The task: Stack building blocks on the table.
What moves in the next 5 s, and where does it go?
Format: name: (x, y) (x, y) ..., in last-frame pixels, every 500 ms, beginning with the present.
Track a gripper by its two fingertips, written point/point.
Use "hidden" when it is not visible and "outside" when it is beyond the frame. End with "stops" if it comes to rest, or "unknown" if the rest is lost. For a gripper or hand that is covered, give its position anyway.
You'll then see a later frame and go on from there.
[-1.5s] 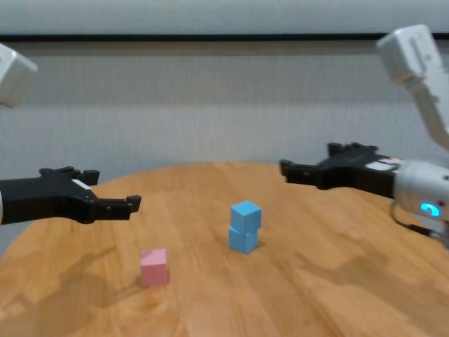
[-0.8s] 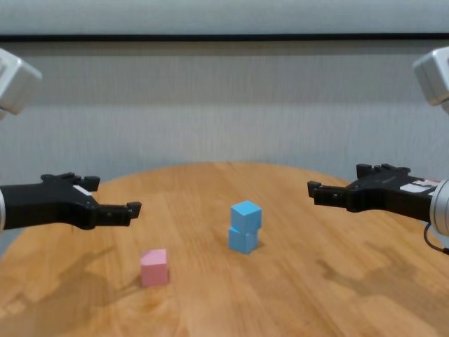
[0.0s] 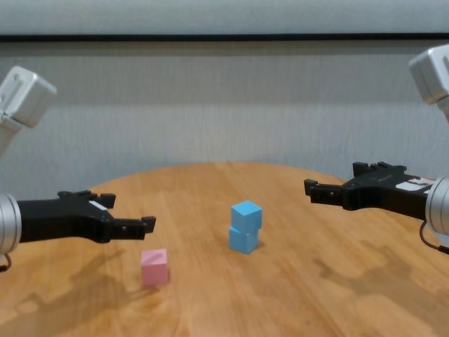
pink block: (154, 267) (154, 267) (154, 267) (154, 267) (154, 267) (154, 267) (154, 267) (154, 267) (156, 262) (162, 236) (169, 210)
robot's left gripper: (114, 193)/(151, 214) (121, 205)/(157, 227) (131, 215)/(168, 238) (138, 223)/(174, 245) (141, 230)/(177, 253) (143, 237)/(178, 259) (146, 240)/(181, 262) (148, 242)/(181, 263) (150, 245)/(175, 260) (150, 246)/(170, 258) (156, 219)/(176, 230)

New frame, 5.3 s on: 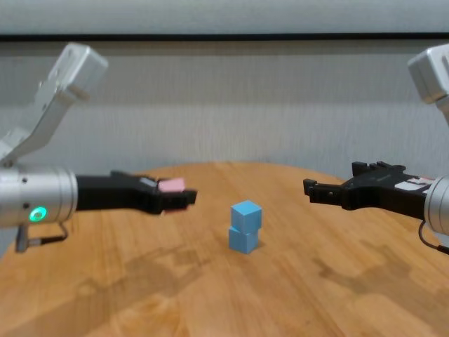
pink block: (173, 194) (198, 193) (223, 191) (243, 189) (247, 184) (250, 185) (247, 188) (244, 187) (245, 191) (247, 192) (246, 197)
robot's left gripper: (169, 189)/(190, 199) (201, 163)/(222, 174) (223, 168)/(244, 180) (238, 170)/(259, 183) (244, 166)/(265, 178) (246, 168)/(267, 179) (244, 171)/(265, 182) (241, 170)/(262, 182) (241, 174)/(262, 186) (243, 174)/(264, 187) (240, 167)/(269, 183)

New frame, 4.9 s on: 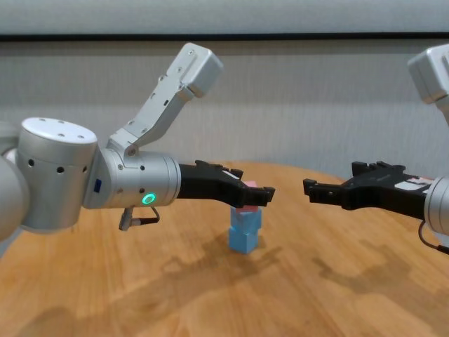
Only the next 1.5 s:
robot's left gripper: (241, 170)/(268, 185) (230, 151)/(267, 169) (197, 134)/(235, 152) (145, 125)/(184, 143)

